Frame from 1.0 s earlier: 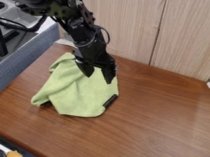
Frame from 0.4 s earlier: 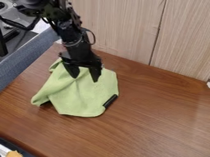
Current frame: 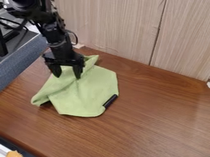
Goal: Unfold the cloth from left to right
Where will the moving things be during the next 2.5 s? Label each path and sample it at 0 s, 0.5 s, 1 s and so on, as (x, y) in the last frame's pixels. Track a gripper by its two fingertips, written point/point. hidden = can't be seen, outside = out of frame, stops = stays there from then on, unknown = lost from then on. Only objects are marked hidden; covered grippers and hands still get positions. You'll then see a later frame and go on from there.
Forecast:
green cloth with black trim: (80, 87) (80, 87) (91, 91) (120, 103) (131, 113) (134, 117)
black robot gripper: (58, 77)/(78, 78) (53, 83)/(73, 85) (64, 88)/(84, 92) (91, 96)/(111, 102) (103, 99)/(124, 107) (109, 90)/(131, 97)

